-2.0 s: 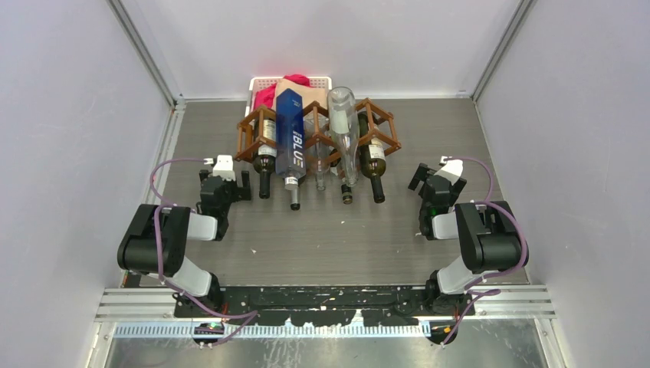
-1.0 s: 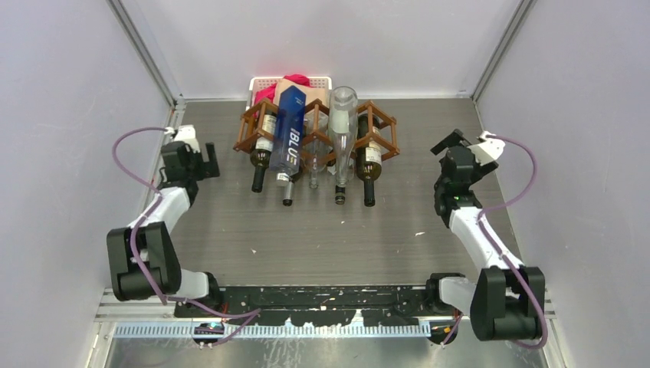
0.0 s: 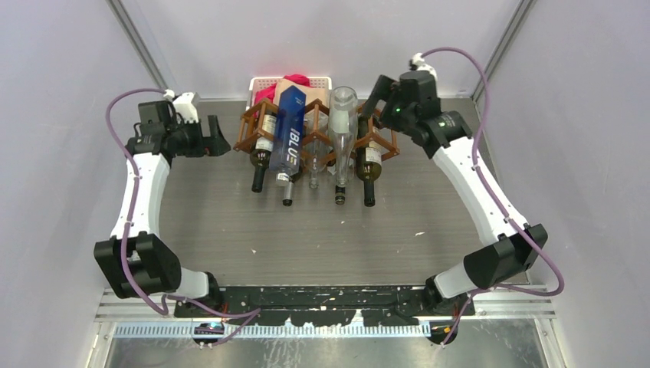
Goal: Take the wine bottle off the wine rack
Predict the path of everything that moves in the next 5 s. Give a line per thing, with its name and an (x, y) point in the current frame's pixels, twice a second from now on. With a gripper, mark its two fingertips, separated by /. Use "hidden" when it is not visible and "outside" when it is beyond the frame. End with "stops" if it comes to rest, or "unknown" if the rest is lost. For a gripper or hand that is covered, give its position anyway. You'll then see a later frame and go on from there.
clear glass bottle: (343, 132) (343, 132) (343, 132) (342, 131) (341, 136) (341, 141) (333, 149) (323, 158) (308, 171) (302, 167) (304, 149)
robot's left gripper: (203, 148)/(229, 147) (216, 148)/(240, 151) (217, 145)/(241, 149) (217, 145)/(241, 151) (223, 135)/(247, 146) (251, 121)/(269, 149) (275, 129)/(282, 168) (300, 136)/(299, 172) (303, 143)/(299, 178) (299, 147)/(300, 178) (292, 118)/(301, 145)
robot's right gripper: (364, 109)/(393, 121) (334, 145)/(361, 150) (329, 156)/(350, 160) (328, 155)/(346, 159) (330, 155)/(346, 160) (332, 164)/(348, 169) (327, 155)/(343, 160) (320, 174)/(334, 179) (303, 201)/(318, 201) (301, 201)/(327, 195) (313, 165)/(339, 155)

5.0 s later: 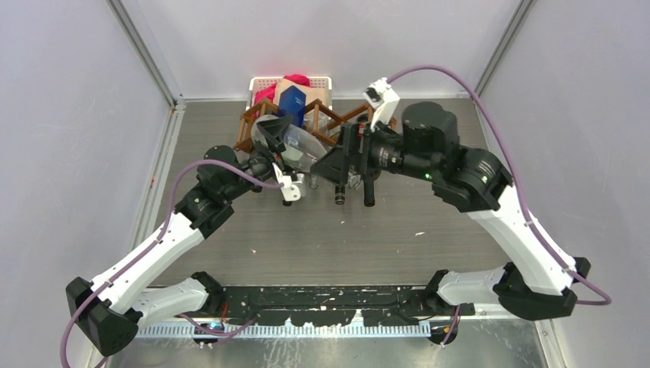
clear glass bottle: (304, 149) (302, 140) (306, 137) (304, 137) (297, 138) (303, 135) (349, 128) (424, 104) (438, 103) (414, 103) (396, 101)
robot's left gripper: (293, 118)/(301, 146) (287, 114)/(300, 144) (280, 115)/(299, 146) (282, 138)/(299, 169) (281, 136)/(300, 166) (281, 133)/(301, 168) (271, 126)/(293, 159) (235, 103)/(266, 116) (229, 122)/(259, 131) (232, 127)/(261, 138) (237, 127)/(264, 140)
robot's right gripper: (312, 167)/(337, 157) (341, 142)/(367, 128) (324, 142)/(346, 118) (291, 119)/(302, 111) (290, 115)/(302, 106) (290, 114)/(303, 106) (340, 94)/(358, 87) (433, 63)/(452, 64) (448, 72)/(463, 76) (414, 82)/(427, 84) (398, 78)/(410, 79)

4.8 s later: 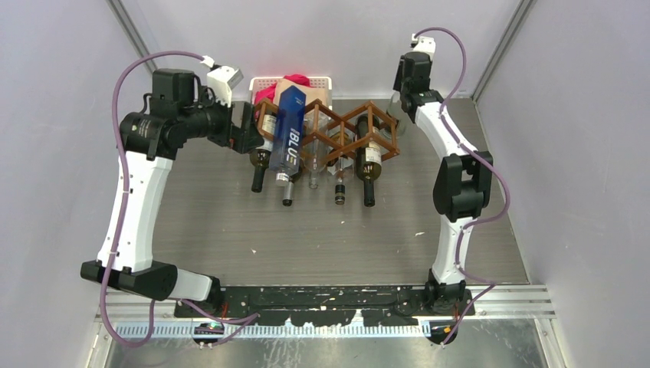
blue square bottle: (288, 134) (288, 134) (288, 134) (288, 134) (288, 134) (288, 134) (289, 135) (297, 139) (308, 147) (298, 161) (290, 178)
robot's left gripper: (236, 127)/(263, 140) (237, 128)/(264, 141) (236, 129)/(263, 143) (233, 129)/(260, 143) (223, 127)/(253, 143) (223, 130)/(253, 146) (225, 131)/(254, 148) (232, 131)/(257, 154) (244, 129)/(257, 165) (273, 139)/(274, 177) (284, 154)/(279, 186)
robot's right gripper: (402, 79)/(414, 81) (385, 78)/(400, 79) (382, 67)/(414, 68) (320, 108)/(353, 110) (285, 148)/(314, 155) (274, 149)/(298, 157) (274, 147)/(292, 154) (288, 148)/(307, 155) (302, 152)/(318, 162) (300, 171)/(316, 177) (290, 196)/(305, 194)

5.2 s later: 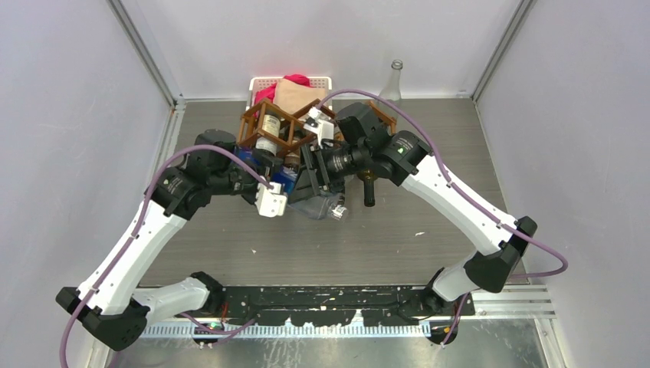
blue square bottle: (289, 185) (288, 186) (287, 157) (288, 149) (297, 152) (315, 147) (376, 127) (451, 107) (449, 107) (428, 106) (422, 100)
robot's left gripper: (283, 163)/(278, 187) (285, 165)/(283, 188) (282, 152)/(289, 176) (291, 151)/(300, 174) (298, 173)/(301, 195) (283, 144)/(298, 177) (259, 143)/(279, 170) (244, 137)/(268, 161) (247, 130)/(272, 154) stops
robot's right gripper: (289, 200)/(304, 197) (289, 190)/(308, 178) (330, 170)/(348, 141) (308, 168)/(325, 140) (283, 158)/(291, 139) (293, 150)/(309, 134) (358, 111)/(389, 103) (445, 90)/(475, 96) (444, 93)/(466, 101) (423, 94)/(443, 101) (416, 88)/(436, 92)

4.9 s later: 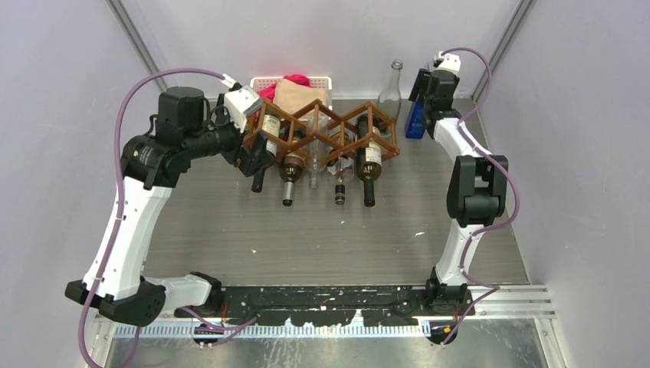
dark wine bottle with cream label: (264, 147) (264, 147) (264, 147) (264, 147) (264, 147) (264, 147) (264, 147) (264, 149) (263, 162) (263, 177) (266, 181)
robot's left gripper: (251, 132)/(274, 157) (249, 131)/(273, 156) (245, 130)/(270, 153) (207, 114)/(238, 127) (185, 121)/(219, 127) (182, 125)/(216, 131) (185, 131)/(218, 139) (186, 131)/(219, 140) (192, 139)/(223, 149) (194, 143)/(224, 156) (204, 144)/(231, 163)
robot's right gripper: (417, 89)/(438, 93) (409, 88)/(434, 91) (419, 73)/(448, 80) (409, 61)/(430, 83) (335, 100)/(360, 115) (258, 159)/(285, 163) (252, 172)/(274, 175) (252, 174)/(263, 176) (253, 181)/(263, 182) (257, 204)/(268, 205) (263, 210)/(274, 211)

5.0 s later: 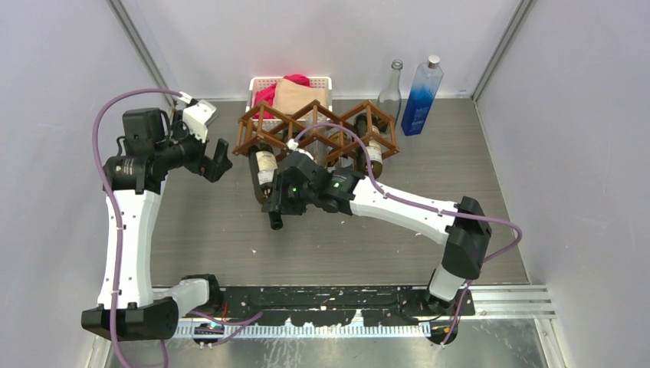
dark wine bottle with cream label: (266, 181) (251, 221) (264, 197) (258, 197) (249, 200) (247, 196) (253, 179) (258, 174) (263, 176) (328, 175) (391, 144)
robot's left gripper: (205, 144)/(232, 163) (216, 149)/(238, 177) (233, 178)/(245, 213) (245, 182)/(253, 217) (251, 184)/(256, 217) (253, 182)/(260, 209) (258, 171)/(270, 194) (266, 171)/(277, 191) (265, 171)/(277, 194) (255, 156)/(272, 180) (250, 150)/(269, 173)
robot's right gripper: (263, 210)/(274, 211) (265, 219)/(276, 220) (282, 194)/(292, 196) (275, 195)/(284, 195) (271, 195)/(280, 195) (262, 188)/(282, 187) (277, 158)/(299, 154) (265, 134)/(289, 133) (262, 130)/(271, 128) (323, 133)/(334, 129) (392, 107)/(406, 105)

